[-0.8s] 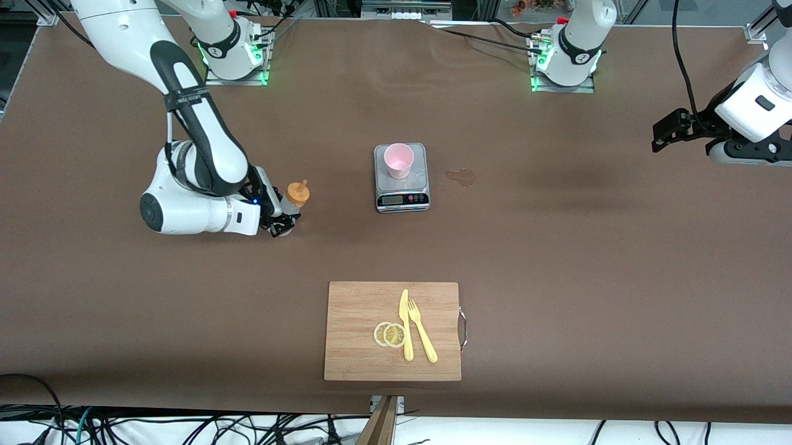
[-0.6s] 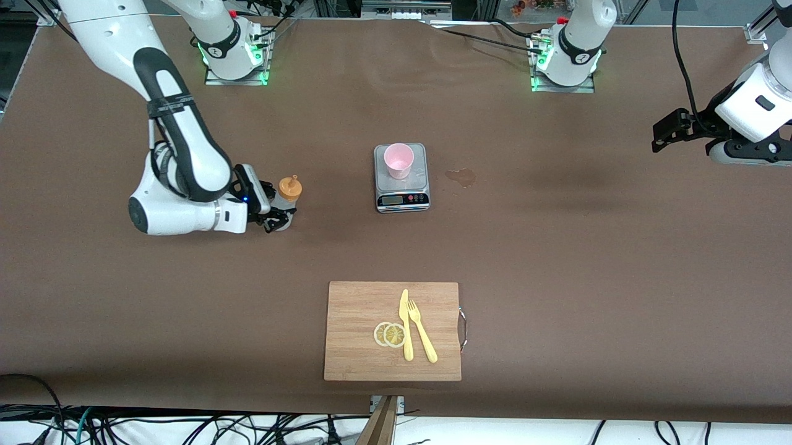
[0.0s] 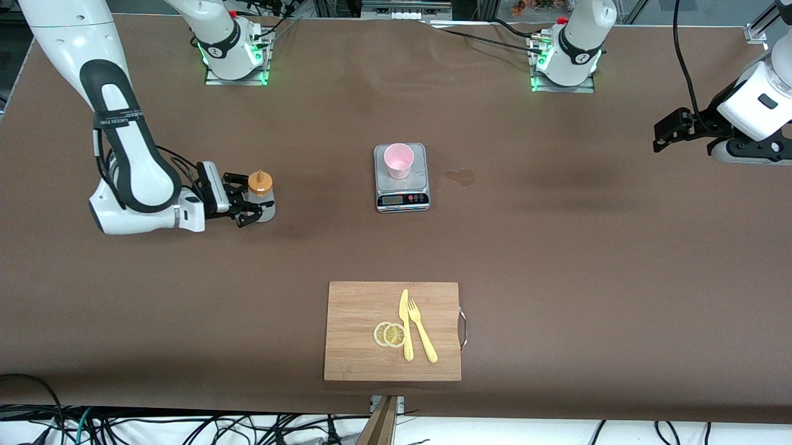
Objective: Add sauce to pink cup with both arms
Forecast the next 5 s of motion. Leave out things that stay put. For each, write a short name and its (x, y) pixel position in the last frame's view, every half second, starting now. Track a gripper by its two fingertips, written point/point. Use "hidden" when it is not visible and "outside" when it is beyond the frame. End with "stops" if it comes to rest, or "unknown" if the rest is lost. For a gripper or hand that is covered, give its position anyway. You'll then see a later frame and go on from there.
robot's right gripper: (273, 202)/(267, 188) (274, 196)/(269, 181) (274, 194)/(270, 180) (265, 196)/(262, 180) (260, 199)/(257, 181) (253, 208)/(249, 178) (234, 231)/(233, 198) (229, 235)/(227, 201) (213, 242)/(211, 206) (188, 254)/(192, 216) (173, 259)/(186, 224)

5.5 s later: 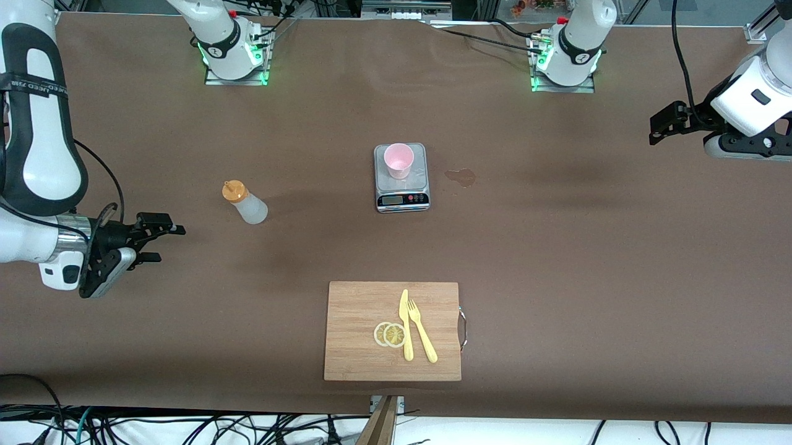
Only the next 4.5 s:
robot's right gripper: (159, 257)/(183, 232) (141, 252)/(173, 239) (116, 237)/(153, 229) (71, 220)/(115, 214) (24, 206)/(74, 203) (25, 194)/(74, 192) (34, 167)/(83, 170) (40, 157)/(88, 160) (54, 157)/(101, 161) (56, 158)/(103, 162)

